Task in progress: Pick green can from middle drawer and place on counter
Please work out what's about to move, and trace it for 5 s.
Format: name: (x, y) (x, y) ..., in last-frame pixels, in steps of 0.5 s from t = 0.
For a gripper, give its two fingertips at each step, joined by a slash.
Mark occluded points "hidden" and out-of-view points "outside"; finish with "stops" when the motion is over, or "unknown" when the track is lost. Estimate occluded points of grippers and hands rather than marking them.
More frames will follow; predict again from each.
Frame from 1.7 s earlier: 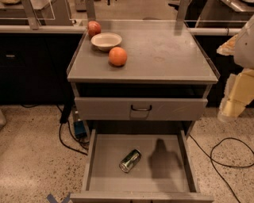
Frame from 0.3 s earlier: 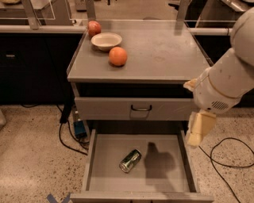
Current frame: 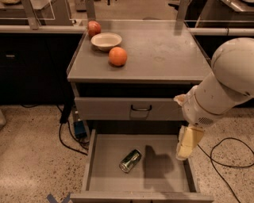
robot gripper: (174, 99)/(181, 159) (170, 102)/(178, 159) (161, 108)/(170, 164) (149, 117)/(159, 170) (137, 126)/(148, 176) (136, 126)/(148, 176) (133, 126)/(146, 174) (130, 127)/(145, 173) (130, 133)/(145, 175) (129, 136)/(145, 176) (126, 136)/(142, 175)

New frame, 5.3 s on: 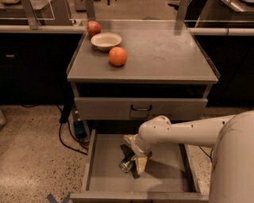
green can: (130, 161) (130, 161) (130, 161) (130, 161) (130, 160) (129, 159) (129, 159) (130, 157) (132, 156) (137, 152) (143, 146)
robot gripper: (124, 137)/(140, 174) (122, 141)/(138, 176) (120, 145)/(137, 180) (120, 148)/(134, 178) (120, 151)/(132, 176) (120, 155)/(130, 173) (120, 158)/(128, 170) (122, 156)/(130, 168) (123, 153)/(133, 166) (129, 148)/(139, 163) (137, 140)/(147, 157)

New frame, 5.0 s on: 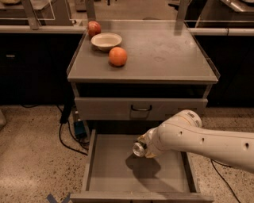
green can: (143, 146) (148, 141) (150, 134) (152, 124) (154, 112) (155, 99) (154, 83) (155, 69) (155, 61) (157, 56) (156, 56)
robot gripper: (137, 140)/(147, 157) (144, 134)/(154, 151) (145, 126)/(157, 145) (147, 115)/(159, 134) (149, 103)/(161, 122) (150, 89)/(163, 108) (148, 73)/(162, 92) (150, 58)/(163, 78) (150, 51)/(163, 69) (154, 47)/(164, 63) (152, 47)/(163, 63)

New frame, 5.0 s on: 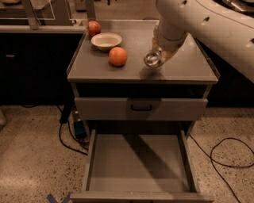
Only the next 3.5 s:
green can: (156, 56) (156, 56) (155, 58) (154, 61) (154, 62) (153, 61) (152, 63) (152, 63)
robot gripper: (152, 47)/(163, 63) (152, 46)/(162, 62) (151, 48)/(162, 63) (151, 50)/(162, 65) (151, 50)/(162, 65) (147, 46)/(164, 66) (140, 36)/(175, 73) (140, 36)/(175, 73)

